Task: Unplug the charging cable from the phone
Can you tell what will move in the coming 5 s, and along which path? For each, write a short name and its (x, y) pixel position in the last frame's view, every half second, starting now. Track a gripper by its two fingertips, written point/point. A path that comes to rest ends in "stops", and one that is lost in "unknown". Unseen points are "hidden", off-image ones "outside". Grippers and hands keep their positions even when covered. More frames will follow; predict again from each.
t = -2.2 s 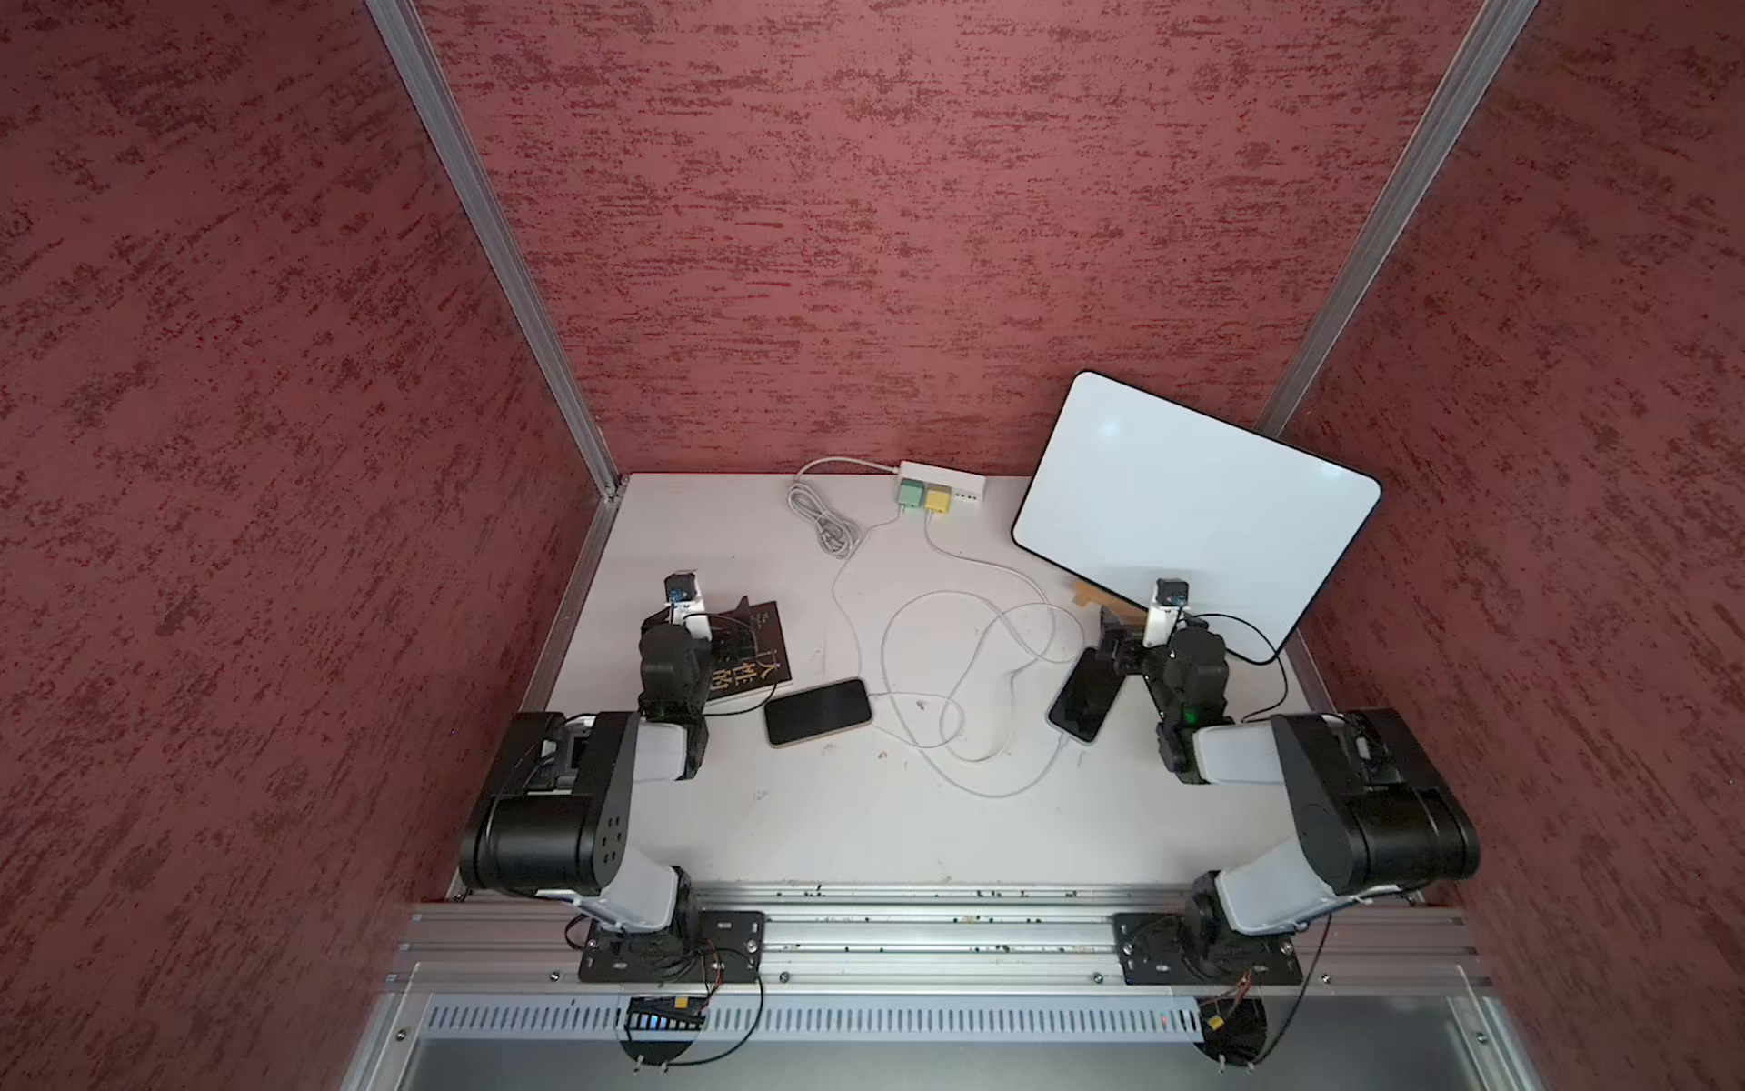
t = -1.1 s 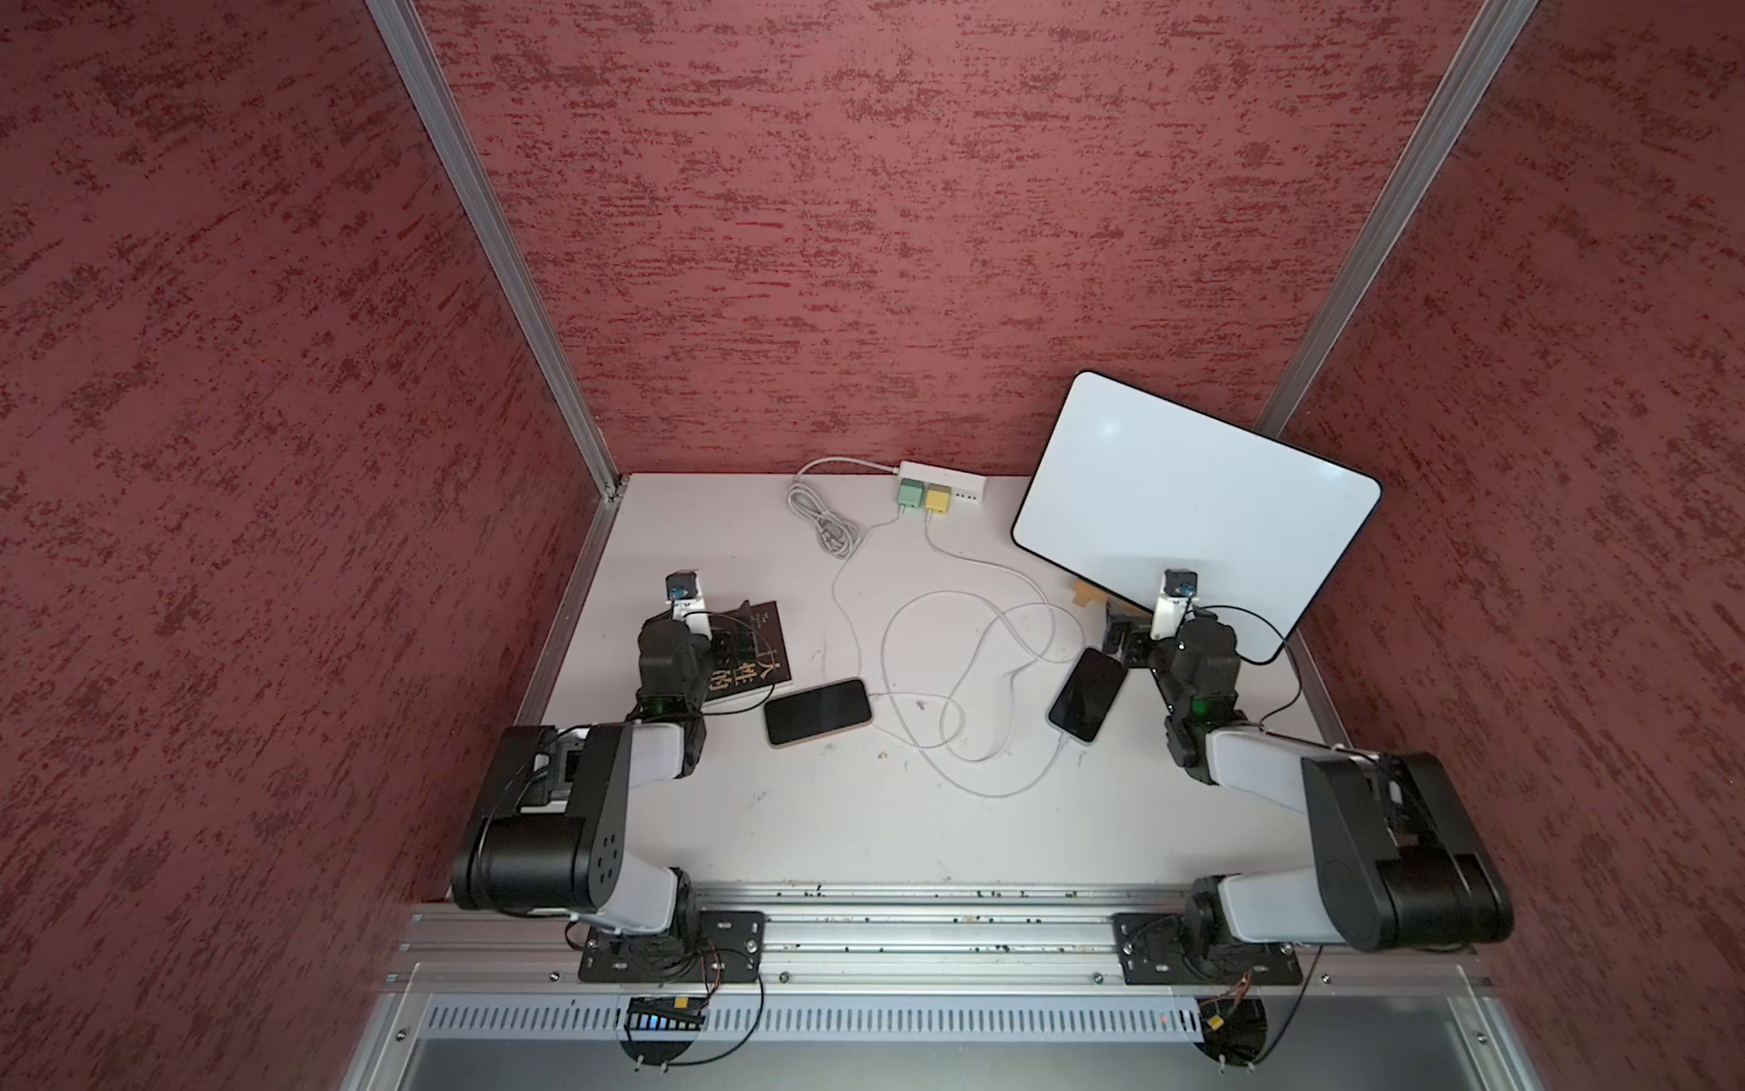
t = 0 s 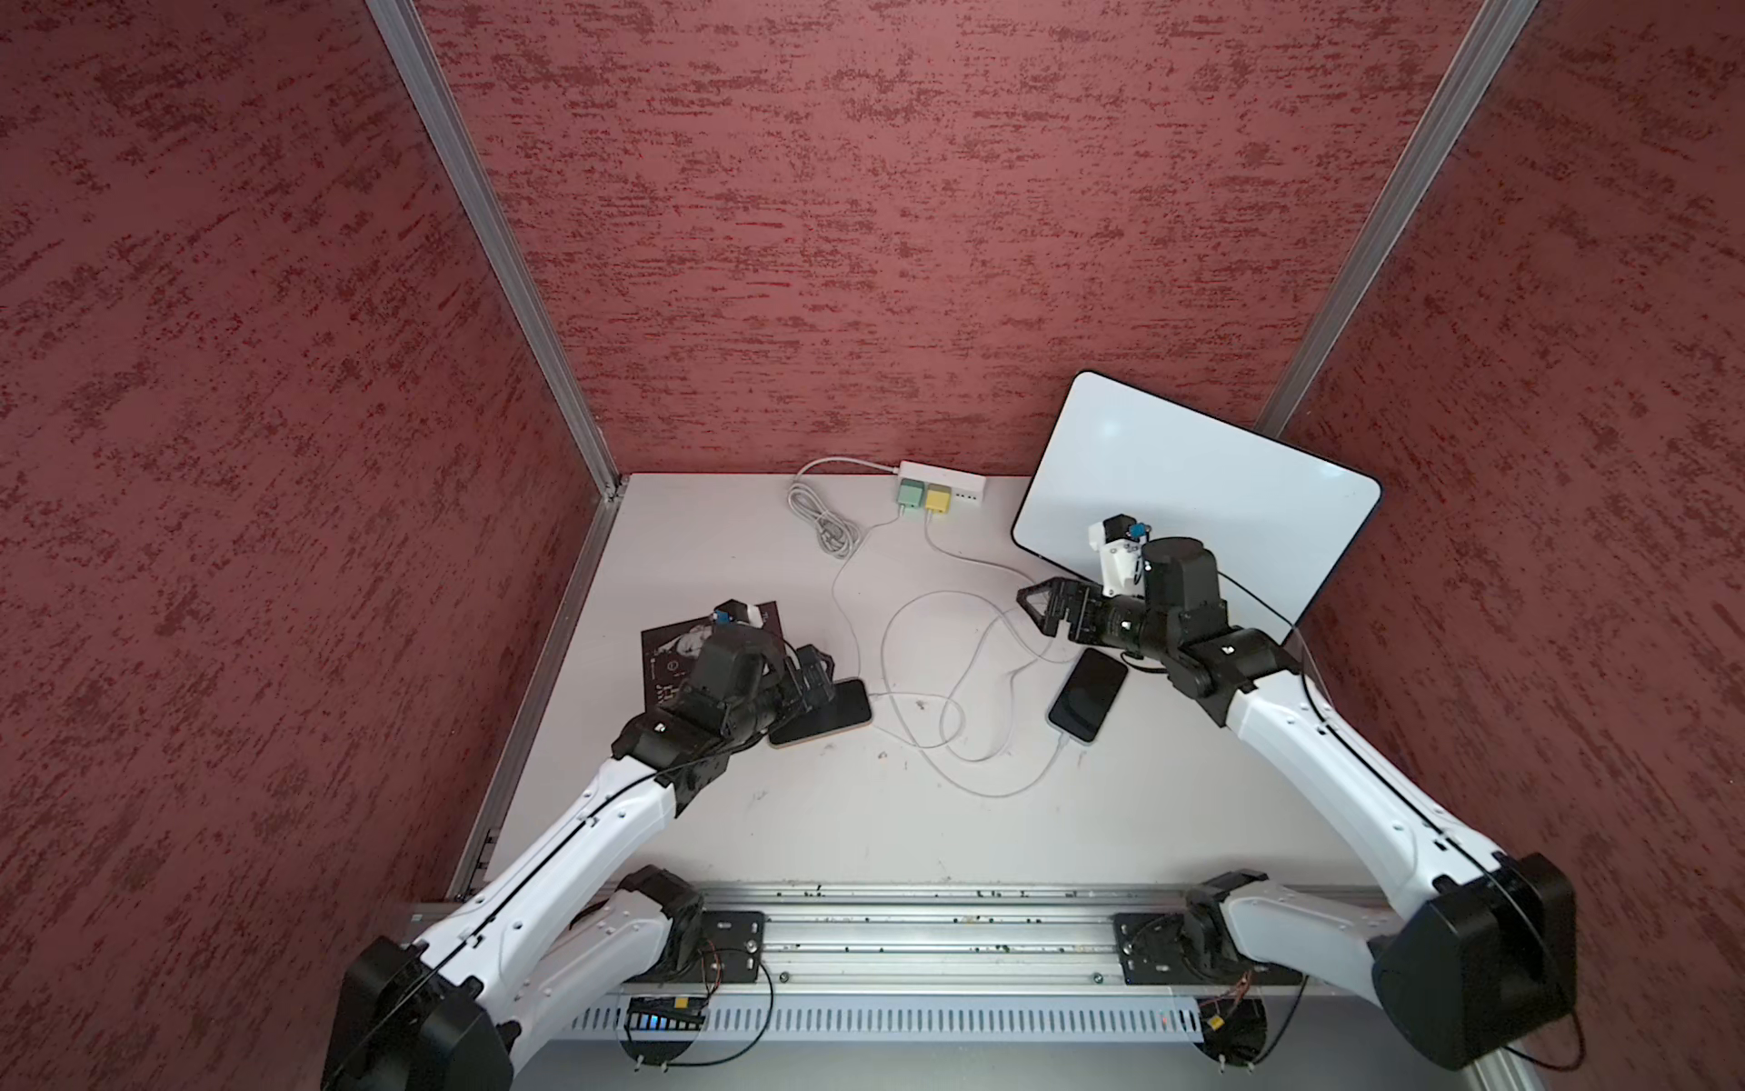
black phone with pink case: (818, 712) (818, 712) (818, 712) (818, 712) (818, 712) (818, 712) (819, 710) (822, 704) (829, 691) (837, 678) (842, 668)
robot's left gripper: (773, 688)/(831, 662) (747, 709)/(797, 671) (731, 713)/(750, 691) (727, 701)/(745, 678) (725, 672)/(748, 646) (763, 717)/(802, 681) (793, 753)/(833, 715) (798, 738)/(836, 700) (797, 693)/(838, 659) (808, 681)/(861, 648) (815, 693)/(869, 661)
robot's right gripper: (1017, 596)/(1067, 605) (963, 664)/(1016, 663) (969, 661)/(1023, 662) (971, 659)/(1026, 661) (974, 664)/(1029, 667) (975, 668)/(1030, 672) (971, 675)/(1026, 679) (971, 675)/(1026, 679) (972, 675)/(1027, 679) (978, 673)/(1034, 678) (982, 687)/(1039, 693)

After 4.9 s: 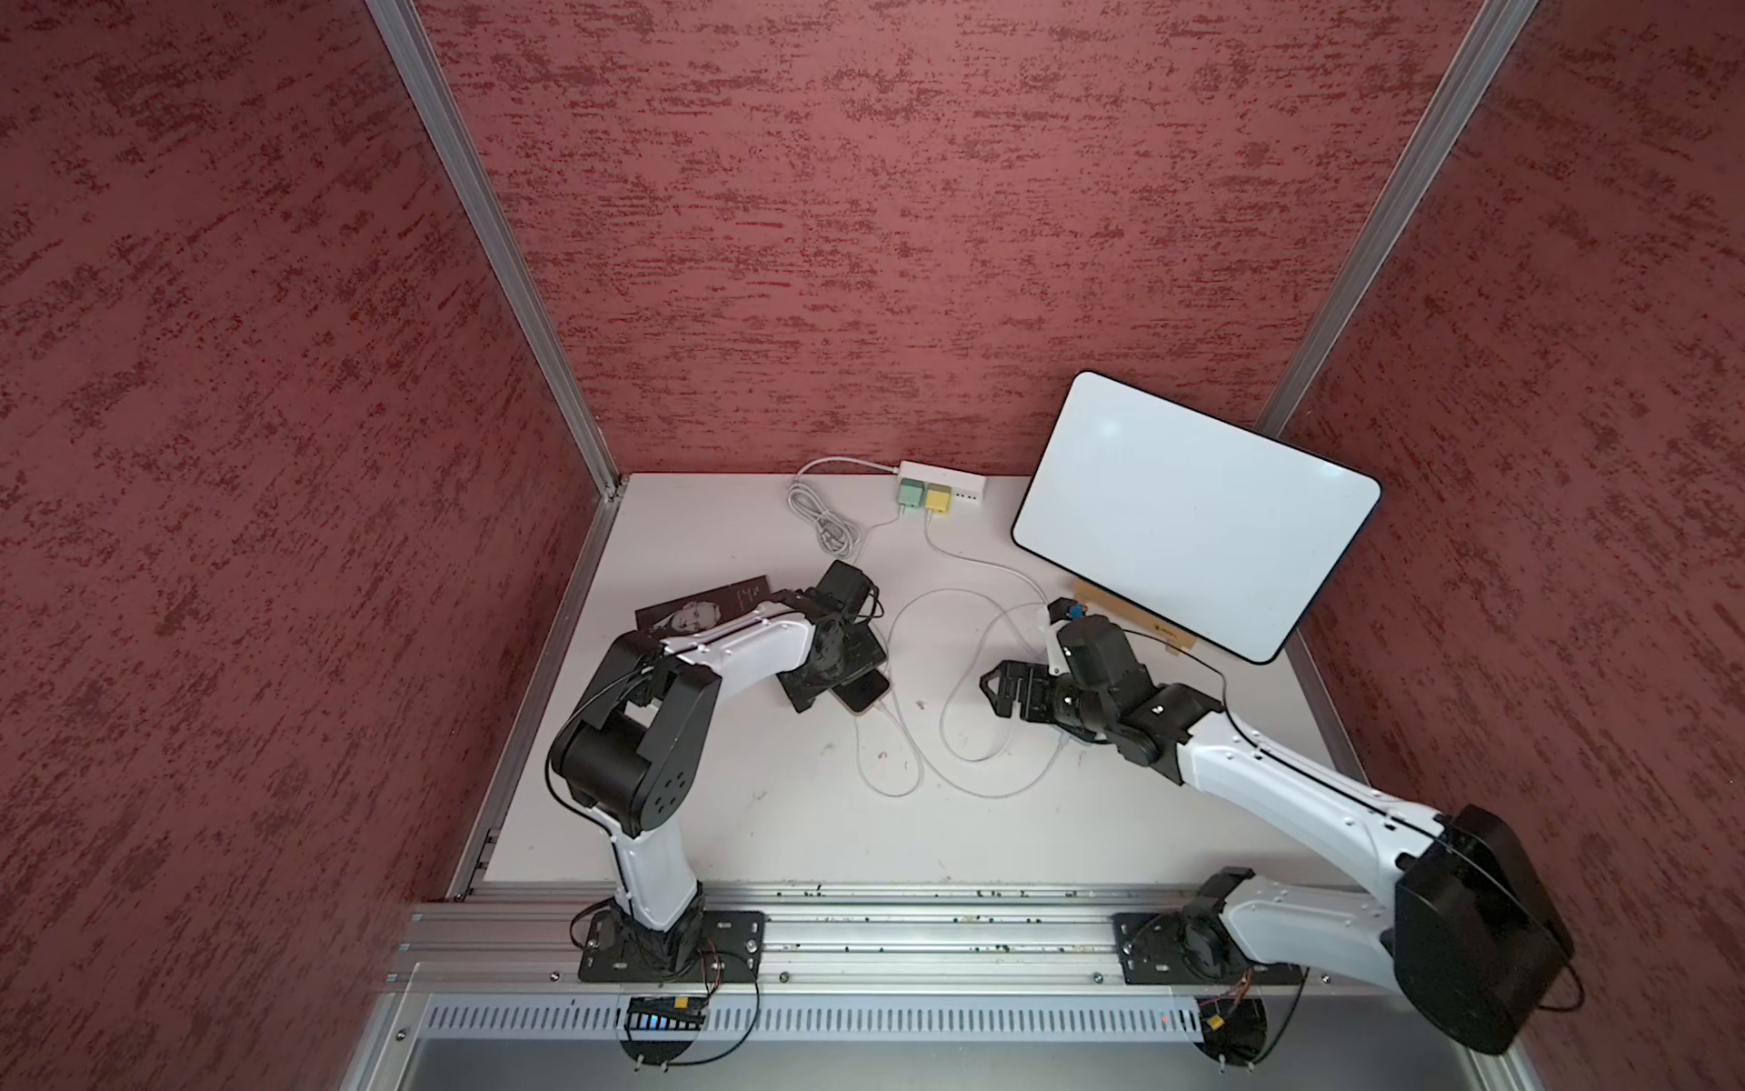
robot's left gripper: (815, 695)/(869, 663) (820, 686)/(875, 655) (822, 688)/(878, 662) (825, 688)/(875, 663) (820, 652)/(873, 630) (815, 682)/(871, 649) (823, 679)/(872, 639) (823, 689)/(872, 649) (824, 691)/(872, 654) (831, 684)/(869, 655) (824, 670)/(865, 644)

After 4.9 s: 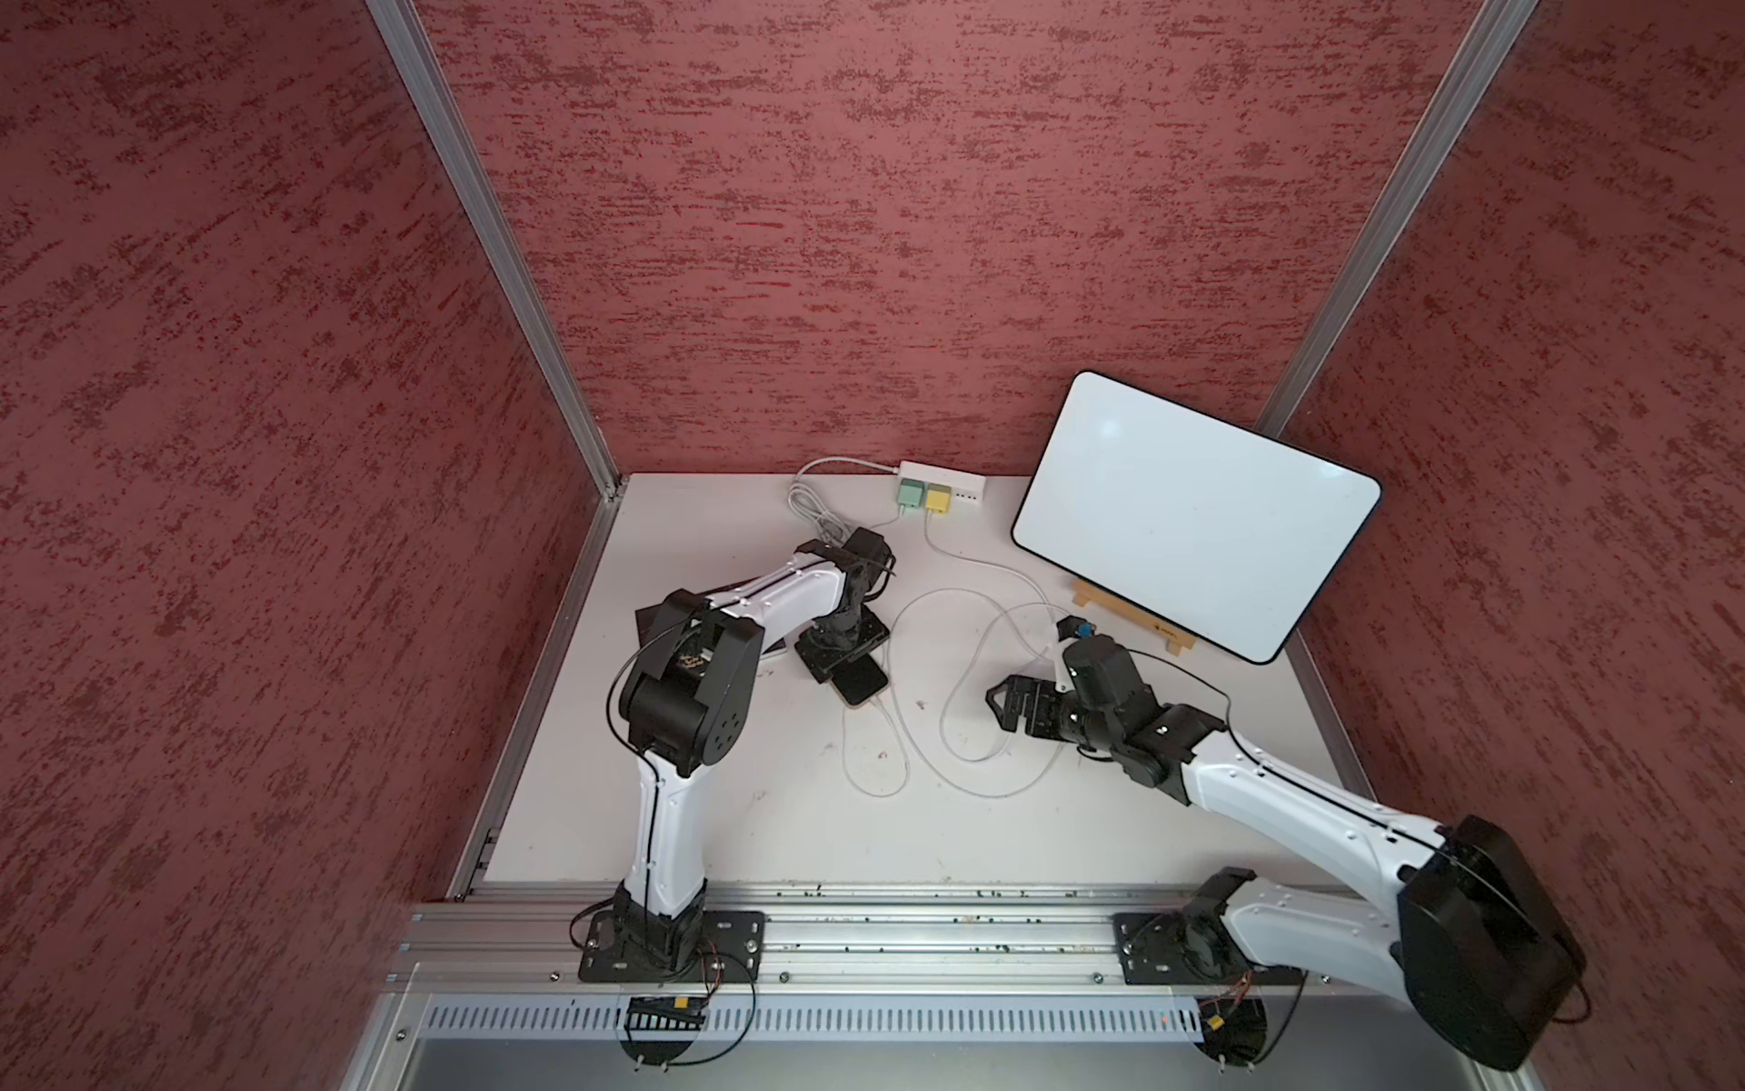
black phone with pink case: (842, 660) (837, 630) stops
robot's left gripper: (826, 677)/(867, 650) (818, 644)/(863, 619) (824, 623)/(874, 600) stops
robot's right gripper: (986, 697)/(1042, 706) (978, 704)/(1032, 710) (916, 711)/(960, 704) (880, 698)/(912, 690) (869, 698)/(896, 690) (871, 694)/(890, 689) stops

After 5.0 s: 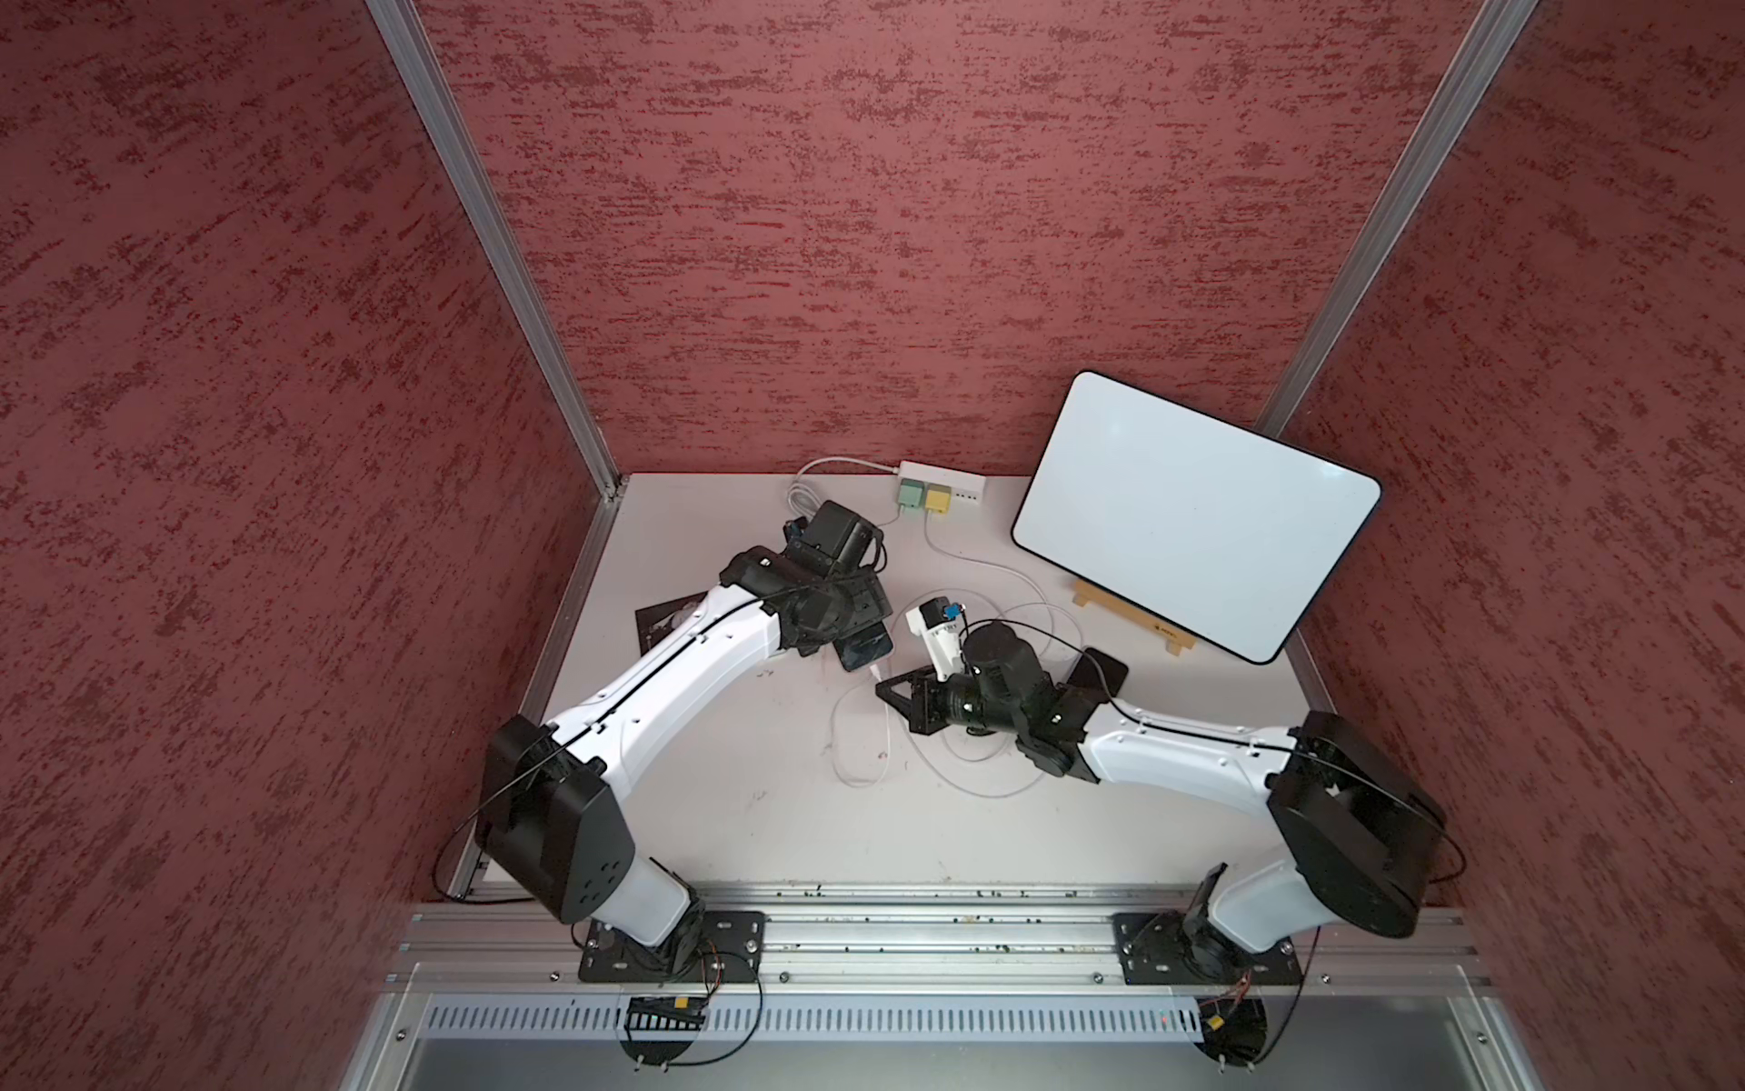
black phone with pink case: (848, 625) (847, 625) (845, 624) (845, 622) (838, 619) (824, 624) (804, 650) (782, 689) (768, 716) (751, 731) (748, 736)
robot's left gripper: (826, 627)/(876, 602) (825, 627)/(876, 601) (825, 627)/(875, 601) (825, 627)/(874, 601) (822, 625)/(871, 599) (807, 617)/(855, 588) (783, 641)/(831, 610) (761, 694)/(809, 663) (749, 727)/(794, 694) (732, 744)/(776, 707) (731, 762)/(772, 723)
robot's right gripper: (877, 690)/(879, 689) (877, 689)/(879, 688) (877, 689)/(879, 688) (876, 689)/(879, 688) (876, 689)/(878, 688) (879, 695)/(881, 695) (882, 681)/(885, 680) (899, 635)/(902, 635) (893, 622)/(906, 621) (893, 628)/(926, 627) (924, 641)/(959, 641)

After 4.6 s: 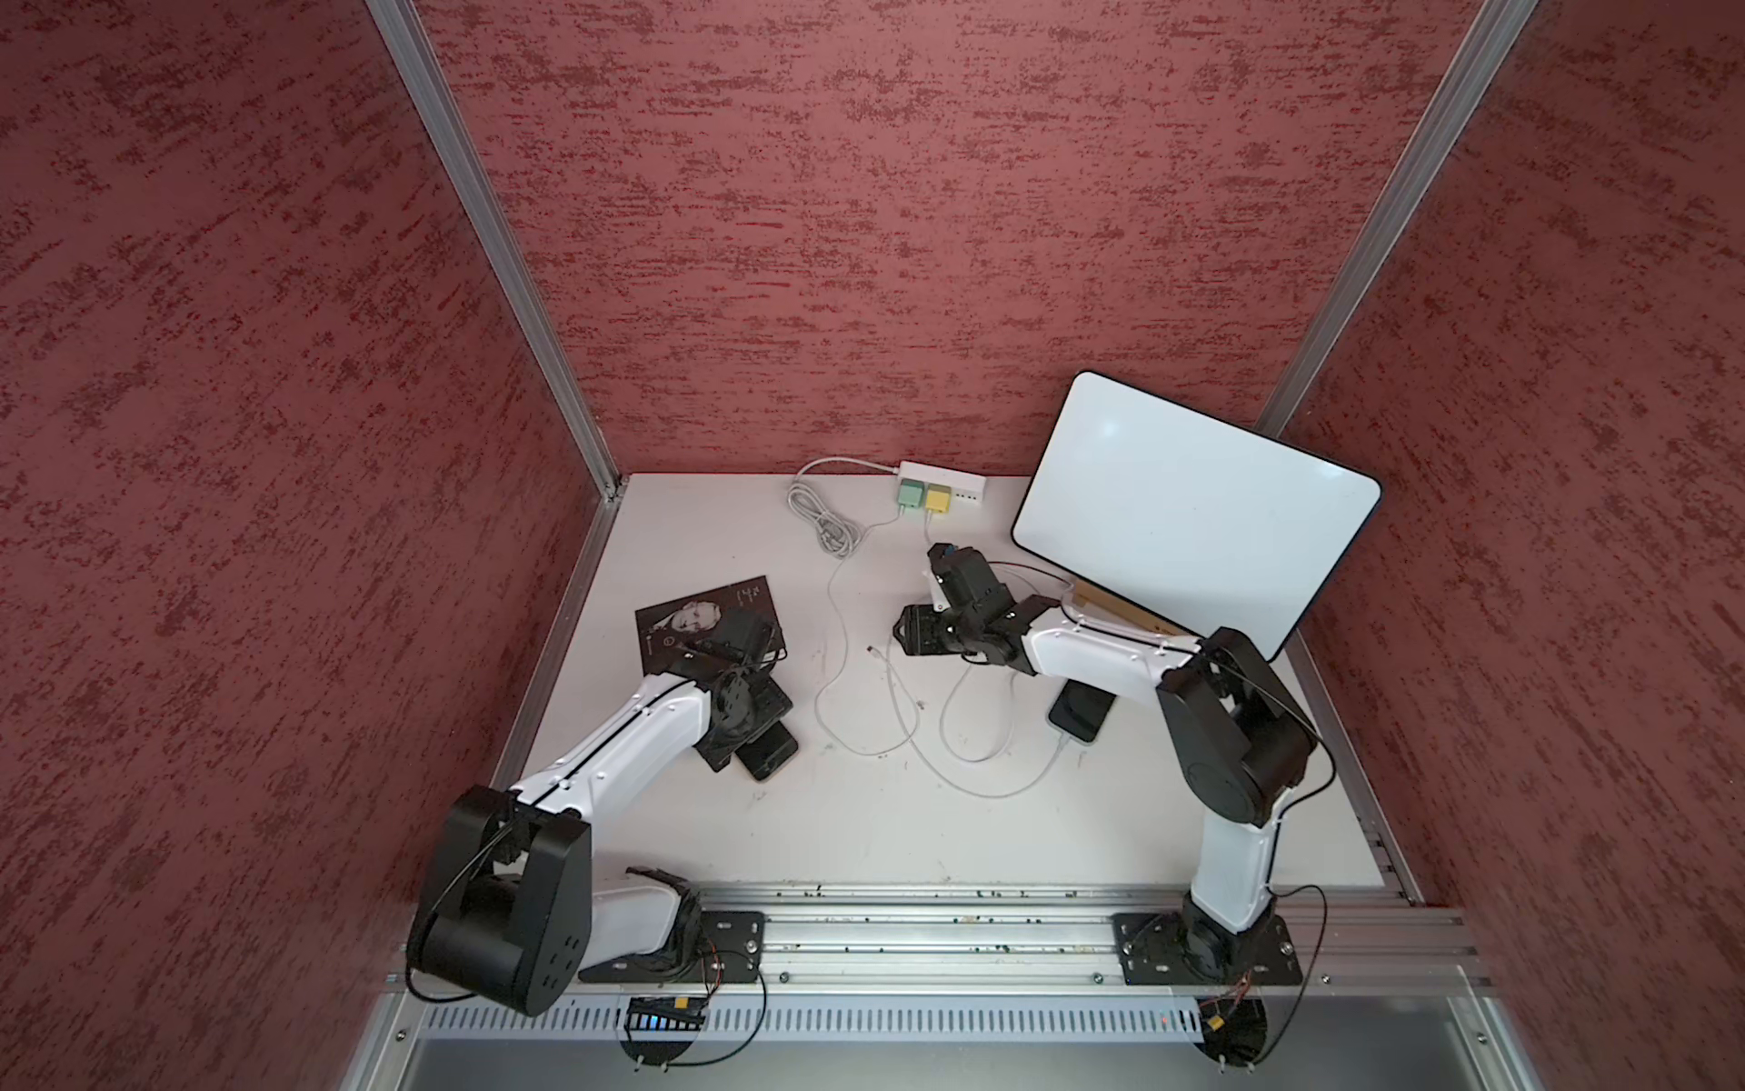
robot's left gripper: (730, 747)/(773, 710) (731, 761)/(771, 722) (731, 759)/(770, 719) (737, 758)/(776, 718) (756, 754)/(803, 726) (749, 754)/(801, 740) (742, 743)/(808, 732) (737, 722)/(804, 706) (760, 651)/(823, 622) (870, 662)/(938, 658) (898, 679)/(968, 684)
robot's right gripper: (899, 628)/(932, 627) (929, 643)/(965, 643) (947, 656)/(983, 657) (951, 663)/(988, 664) (954, 671)/(991, 672) (956, 678)/(992, 679) (956, 679)/(992, 681) (963, 674)/(1023, 678) (1031, 650)/(1100, 666) (1067, 654)/(1137, 679) (1065, 678)/(1130, 705)

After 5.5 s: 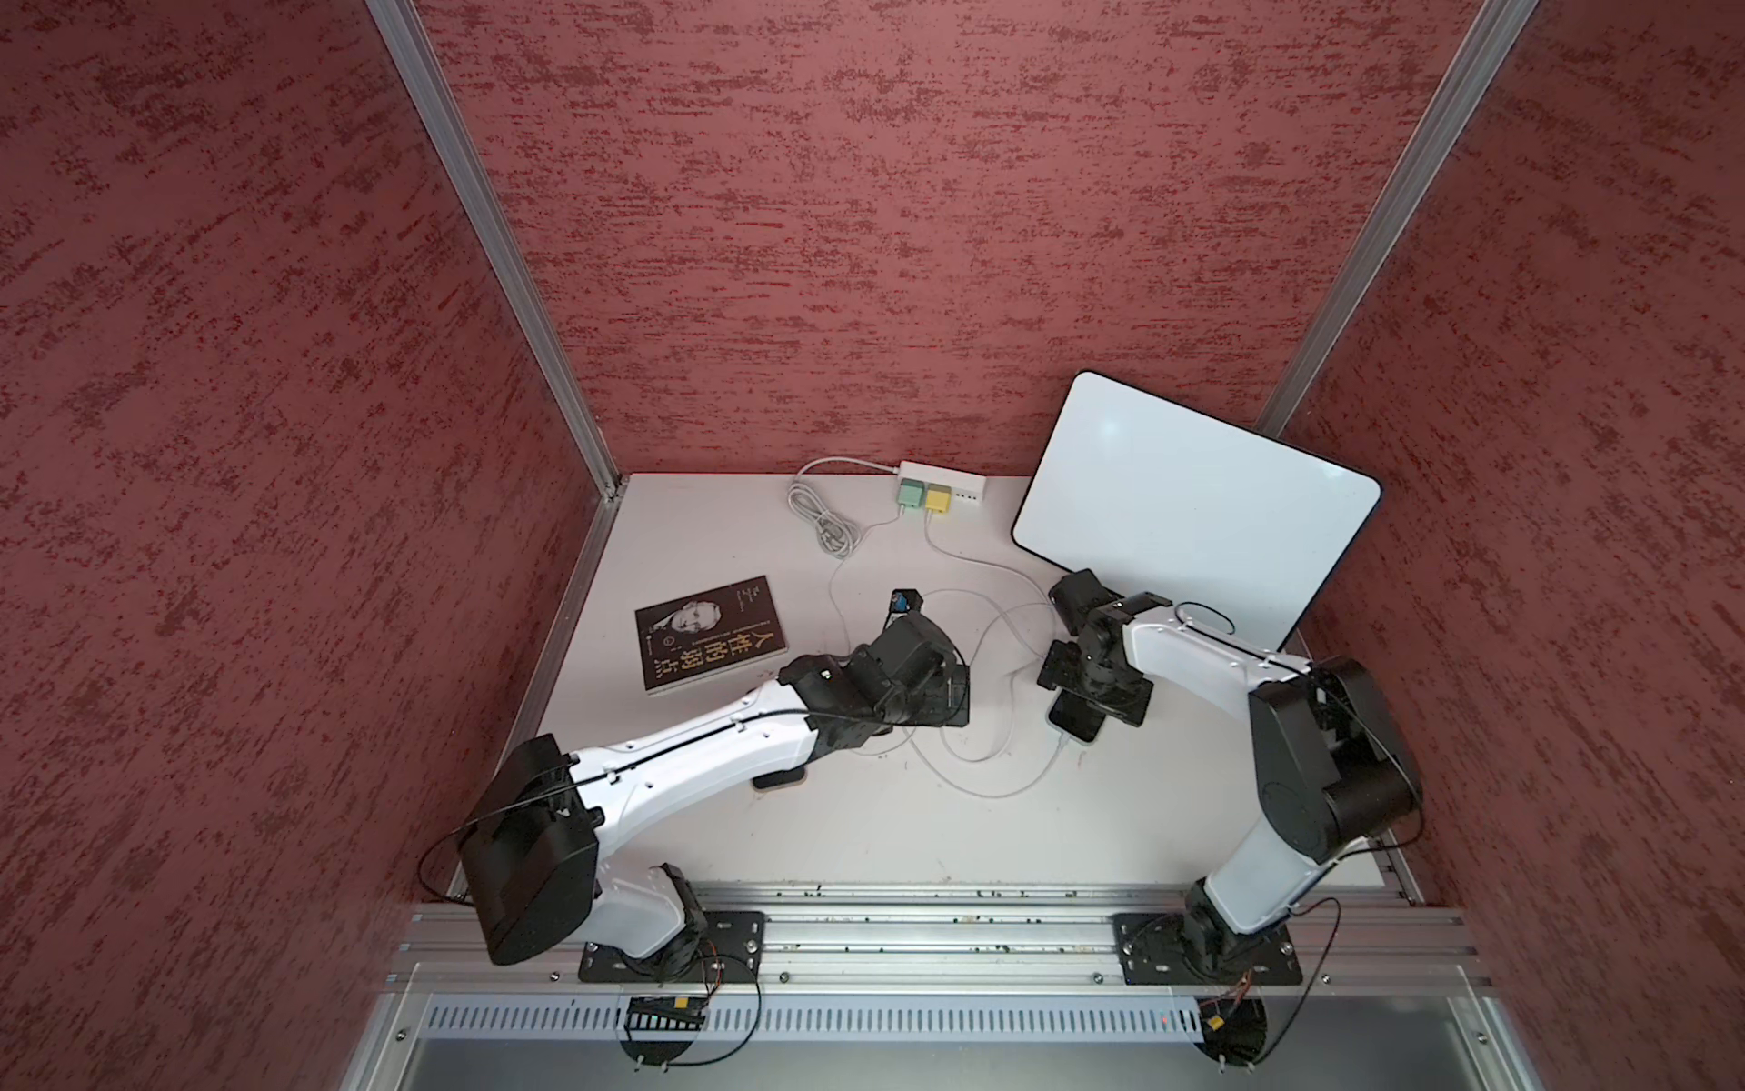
black phone: (1088, 693) (1088, 693) (1088, 693) (1088, 693) (1089, 693) (1090, 695) (1093, 698) (1100, 687) (1109, 670) (1116, 644) (1118, 633)
robot's left gripper: (899, 684)/(968, 689) (898, 689)/(967, 693) (898, 690)/(967, 694) (900, 692)/(968, 695) (900, 694)/(968, 697) (899, 699)/(966, 703) (899, 700)/(965, 702) (898, 699)/(965, 700) (902, 690)/(967, 692) (930, 669)/(991, 674) (998, 660)/(1051, 666)
robot's right gripper: (1058, 685)/(1121, 713) (1059, 691)/(1121, 719) (1057, 691)/(1114, 718) (1057, 690)/(1115, 718) (1061, 690)/(1117, 717) (1063, 692)/(1112, 715) (1064, 693)/(1113, 716) (1069, 689)/(1119, 714) (1081, 658)/(1134, 684) (1088, 626)/(1141, 652) (1088, 614)/(1142, 640)

